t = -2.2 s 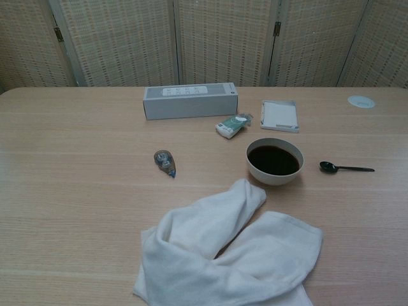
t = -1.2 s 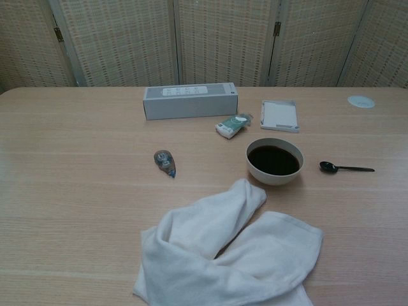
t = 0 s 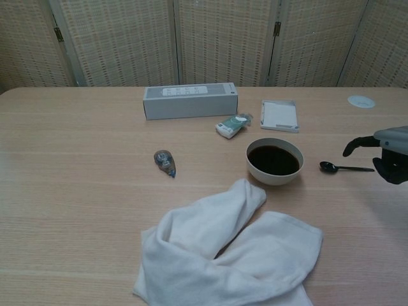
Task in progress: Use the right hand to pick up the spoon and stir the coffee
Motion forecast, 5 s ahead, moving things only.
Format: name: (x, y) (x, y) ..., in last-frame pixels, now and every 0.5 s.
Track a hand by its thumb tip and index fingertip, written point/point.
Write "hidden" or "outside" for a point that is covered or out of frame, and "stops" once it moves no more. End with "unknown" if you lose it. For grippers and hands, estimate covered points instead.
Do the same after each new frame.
black plastic spoon: (345, 168) (345, 168) (340, 167) (324, 170) (323, 177) (328, 176) (336, 174) (335, 180) (335, 180) (334, 175) (334, 174)
right robot hand: (374, 159)/(345, 155) (356, 163)/(331, 160) (342, 168)/(320, 164) (358, 180)/(333, 176) (371, 183)/(342, 180) (376, 182)/(347, 180) (384, 184)/(356, 180) (376, 182)/(348, 179) (377, 188)/(349, 181) (384, 182)/(356, 177) (376, 181)/(348, 158)

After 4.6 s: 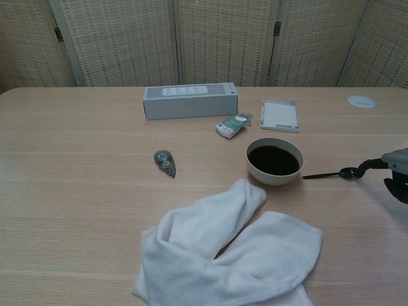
black plastic spoon: (334, 174) (334, 174) (334, 174) (334, 174) (334, 174) (334, 174) (334, 174) (334, 174) (334, 174) (333, 173) (343, 168)
right robot hand: (386, 180)/(358, 176) (374, 181)/(346, 154) (357, 180)/(334, 144) (331, 183)/(318, 163) (320, 180)/(311, 169) (323, 177)/(316, 169) (322, 180)/(316, 170) (318, 181)/(314, 173) (321, 180)/(318, 174) (321, 179)/(319, 175) (332, 172)/(330, 168)

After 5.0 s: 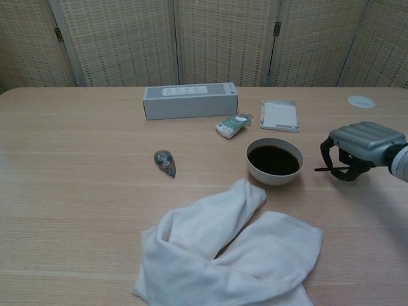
black plastic spoon: (343, 168) (339, 140) (293, 140) (256, 142) (255, 149) (265, 146) (260, 150) (267, 152) (261, 150) (263, 152) (265, 149)
right robot hand: (332, 172)/(330, 168) (329, 138)/(327, 134) (287, 136)/(285, 132) (251, 136)/(249, 133) (247, 145)/(246, 141) (259, 141)/(257, 137) (253, 145)/(251, 141) (260, 149)/(258, 144) (253, 147)/(251, 143) (254, 149)/(251, 145) (256, 145)/(253, 141)

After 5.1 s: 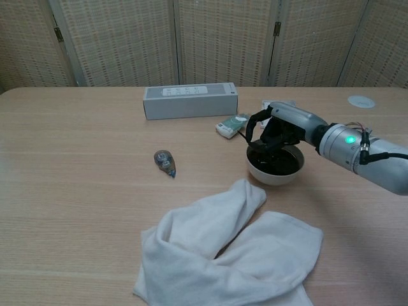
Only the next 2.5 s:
black plastic spoon: (260, 149) (266, 157) (272, 152) (262, 158) (273, 161) (270, 168)
right robot hand: (251, 144)/(248, 140) (256, 152)/(254, 149) (263, 149)/(260, 145) (251, 154)/(249, 150) (268, 155)/(263, 142) (284, 159)/(267, 112)

